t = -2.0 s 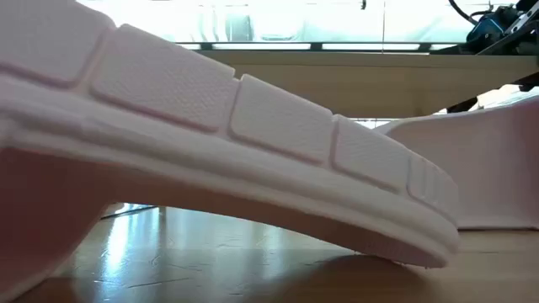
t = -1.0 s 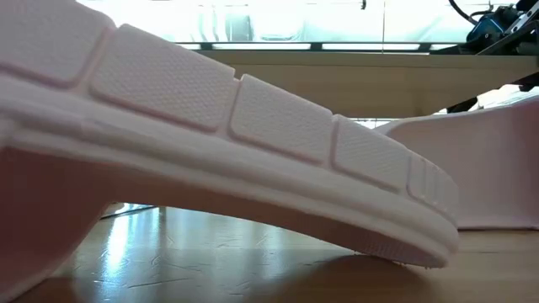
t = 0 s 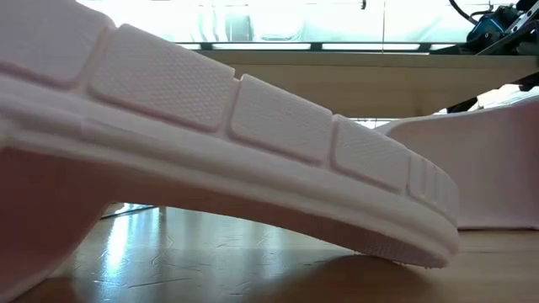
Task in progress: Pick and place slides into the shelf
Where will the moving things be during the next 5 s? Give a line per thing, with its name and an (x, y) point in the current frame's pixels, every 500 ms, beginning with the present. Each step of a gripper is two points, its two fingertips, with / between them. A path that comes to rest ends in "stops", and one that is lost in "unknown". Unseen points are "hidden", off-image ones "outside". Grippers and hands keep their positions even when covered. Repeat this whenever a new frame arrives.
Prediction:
right gripper: (430, 51)/(433, 56) (432, 10)/(435, 7) (439, 3)/(445, 0) outside outside outside outside outside outside outside outside

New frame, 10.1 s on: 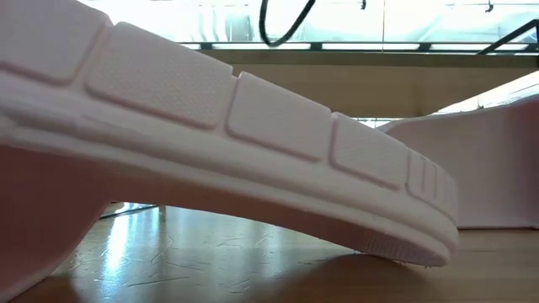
pink slide sandal: (474, 170) (474, 170) (474, 170) (474, 170) (474, 170) (474, 170) (474, 170) (467, 152) (421, 63) hidden hidden
right gripper: outside outside outside (422, 51)/(465, 47) (386, 110)/(439, 124) (387, 132)/(432, 149) (387, 153)/(426, 173) (397, 129)/(410, 141) (342, 7)/(348, 12) outside outside

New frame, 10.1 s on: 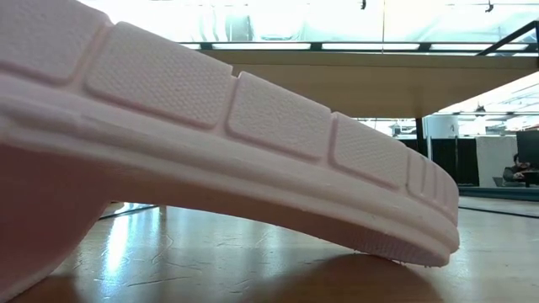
pink slide sandal: hidden hidden hidden hidden (288, 5) (308, 18) (331, 34) (347, 45) stops
right gripper: outside outside outside outside outside (288, 4)/(294, 9) (285, 13)/(296, 21) (280, 29)/(300, 40) outside outside (379, 56)/(392, 59)
left gripper: outside outside outside outside outside outside outside outside outside (200, 18)/(205, 15) (212, 60)/(218, 57)

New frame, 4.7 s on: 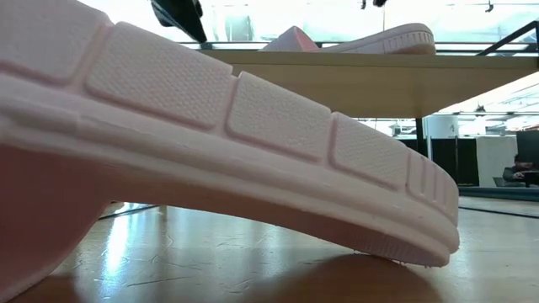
pink slide sandal: (347, 45) (347, 45) (362, 42) (362, 38) (362, 34) (362, 32) (369, 31) (371, 30) (366, 33) (362, 35) (358, 36)
right gripper: outside (379, 56)/(392, 59) (383, 62)/(396, 65) (387, 61)/(398, 63) (390, 60)/(401, 62) (392, 59)/(403, 61) (397, 59)/(407, 61) (399, 51)/(409, 53) (385, 52)/(395, 54) (370, 55)/(380, 57) (365, 54)/(376, 56)
left gripper: (201, 43)/(206, 40) (219, 71)/(227, 68) (243, 77)/(249, 75) (249, 69)/(255, 66) (256, 61)/(262, 58) (271, 67)/(277, 64) (306, 72)/(312, 69) (280, 74)/(286, 71) (280, 75)/(286, 73) (289, 77)/(295, 74) (288, 78)/(294, 75)

